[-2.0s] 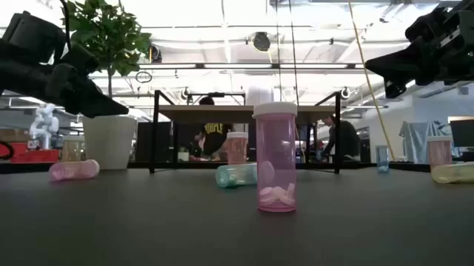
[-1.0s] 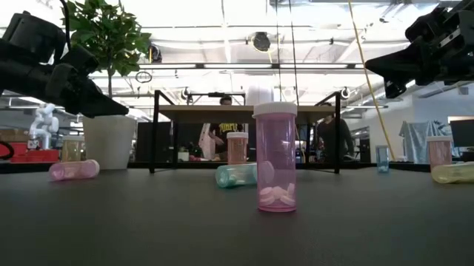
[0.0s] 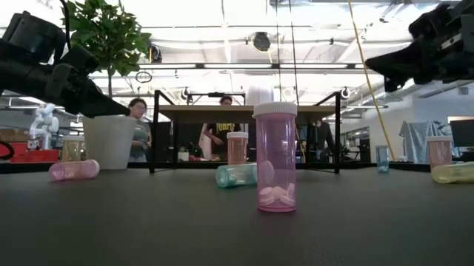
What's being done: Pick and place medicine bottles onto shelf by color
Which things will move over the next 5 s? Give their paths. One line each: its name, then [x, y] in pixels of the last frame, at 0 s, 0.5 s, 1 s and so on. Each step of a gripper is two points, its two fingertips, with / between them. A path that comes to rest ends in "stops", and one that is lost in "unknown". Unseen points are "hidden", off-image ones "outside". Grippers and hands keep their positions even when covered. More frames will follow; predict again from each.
left gripper: [130, 113]/[130, 111] [133, 98]/[133, 95] [136, 81]/[136, 78] [136, 66]/[136, 63] [129, 32]/[129, 29] [109, 5]/[109, 3] [113, 24]/[113, 18] [124, 29]/[124, 22] [122, 5]/[121, 4] outside outside
right gripper: [365, 65]/[365, 62] [360, 65]/[360, 62] [356, 66]/[356, 64] [356, 79]/[356, 75] [353, 71]/[355, 62] [351, 47]/[354, 34] [344, 53]/[345, 41] [347, 58]/[346, 45] [346, 45]/[346, 30] [336, 14]/[337, 5] [332, 24]/[332, 16]

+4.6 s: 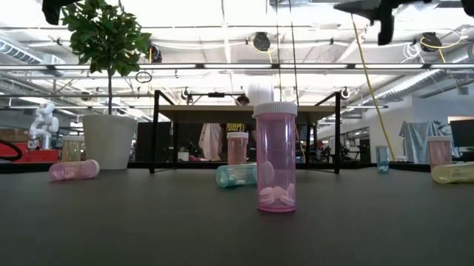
yellow pill bottle: [72, 155] [72, 155] [72, 155] [72, 155] [72, 155] [72, 155] [72, 155] [72, 156] [68, 159] [60, 164] [52, 168]
left gripper: outside outside outside outside [110, 45]/[115, 38] [95, 68]/[101, 59] [73, 114]/[84, 107] [68, 139]/[85, 138] [67, 143]/[87, 143] [64, 144]/[84, 144] [60, 146]/[81, 145]
right gripper: [333, 7]/[335, 0] [331, 28]/[332, 20] [329, 50]/[328, 40] [327, 71]/[325, 61] [296, 26]/[296, 17] [281, 10]/[279, 1] [291, 20]/[286, 10] [300, 26]/[295, 16] [301, 25]/[296, 15] [300, 21]/[295, 12] [300, 18]/[295, 8]

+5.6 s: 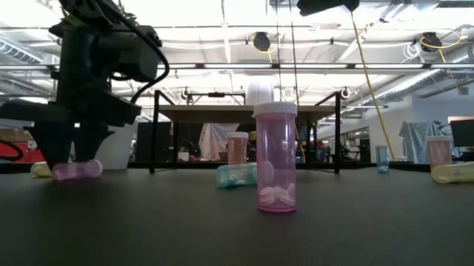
yellow pill bottle: [50, 168] [45, 168] [40, 168] [40, 168] [40, 168] [40, 168] [39, 168] [39, 168] [36, 168] [31, 169] [28, 169]
left gripper: [57, 176]/[81, 171] [62, 175]/[70, 173] [63, 163]/[68, 162] [62, 143]/[74, 143] [45, 151]/[73, 152] [54, 157]/[74, 156] [44, 157]/[63, 156] [33, 162]/[54, 159] [30, 174]/[54, 167] [31, 179]/[50, 170] [37, 178]/[49, 171]
right gripper: [302, 16]/[297, 5] [305, 17]/[300, 6] [304, 16]/[300, 5] [304, 16]/[299, 4] [304, 17]/[301, 6] [309, 28]/[306, 18] [306, 37]/[303, 26] [303, 43]/[300, 32] [304, 44]/[302, 34] [307, 39]/[305, 31] [302, 20]/[302, 16]

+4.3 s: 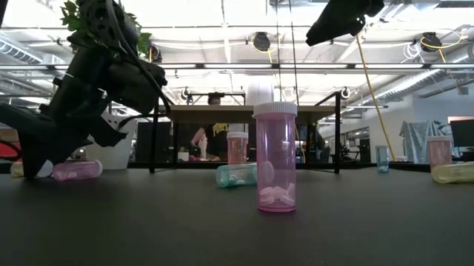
yellow pill bottle: [32, 168] [29, 169] [26, 169] [41, 168] [111, 84] [181, 0] hidden hidden hidden hidden hidden
left gripper: [29, 179]/[50, 170] [35, 178]/[49, 171] [41, 178]/[48, 172] [61, 174]/[66, 168] outside outside outside outside outside outside outside
right gripper: [308, 46]/[307, 35] [304, 27]/[303, 21] [299, 8]/[299, 6] outside outside outside outside outside outside outside [234, 0]/[236, 0]

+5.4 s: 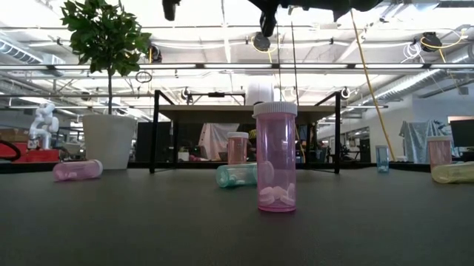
yellow pill bottle: hidden hidden hidden hidden hidden hidden hidden hidden [218, 13] [214, 54] [206, 95]
left gripper: outside outside outside outside outside outside outside outside [211, 12]/[218, 8] [208, 50]/[217, 47] [201, 90]/[209, 89]
right gripper: [233, 0]/[235, 0] [231, 0]/[231, 0] [232, 0]/[232, 0] [233, 0]/[233, 0] [232, 0]/[232, 0] [232, 0]/[232, 0] [231, 0]/[231, 0] [231, 4]/[231, 1] [256, 33]/[253, 14] [292, 44]/[288, 29] [313, 63]/[306, 50]

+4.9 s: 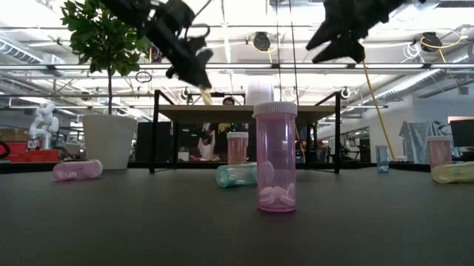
left gripper: [202, 89]/[211, 87] [194, 98]/[200, 98] [199, 96]/[204, 97] [196, 99]/[203, 100] [194, 100]/[202, 101] [194, 96]/[204, 97] [188, 83]/[198, 80] [167, 61]/[177, 53] [146, 38]/[157, 26] [111, 53]/[122, 37] [74, 78]/[84, 58]
right gripper: [312, 61]/[306, 49] [315, 70]/[309, 55] [313, 66]/[306, 51] [312, 66]/[305, 51] [312, 66]/[305, 50] [311, 65]/[305, 50] [305, 58]/[300, 42] [291, 39]/[288, 23] [277, 20]/[275, 4] [261, 11]/[261, 0] [245, 5]/[246, 0]

